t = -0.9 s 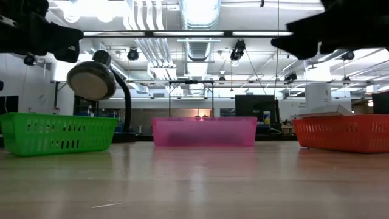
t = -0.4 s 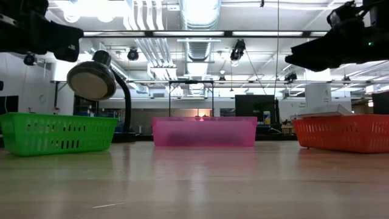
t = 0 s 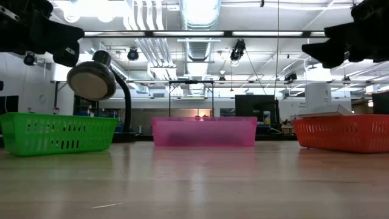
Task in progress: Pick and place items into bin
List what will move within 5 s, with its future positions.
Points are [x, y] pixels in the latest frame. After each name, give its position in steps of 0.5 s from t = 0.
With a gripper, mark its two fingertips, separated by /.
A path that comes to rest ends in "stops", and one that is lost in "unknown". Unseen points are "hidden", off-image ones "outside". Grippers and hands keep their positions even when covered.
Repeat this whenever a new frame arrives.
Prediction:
robot's left gripper: [81, 36]/[81, 36] [86, 47]/[86, 47] [87, 47]/[87, 47] [87, 48]/[87, 48] [87, 48]/[87, 48] [87, 47]/[87, 47] [88, 46]/[88, 46] [88, 45]/[88, 45] stops
robot's right gripper: [321, 34]/[300, 49] [318, 49]/[298, 61] [317, 39]/[298, 61] [317, 31]/[298, 55] [318, 24]/[298, 48] [316, 32]/[297, 55] [316, 33]/[297, 54] [315, 34]/[297, 54] [315, 34]/[297, 54] [306, 45]/[305, 46] [305, 46]/[305, 46]

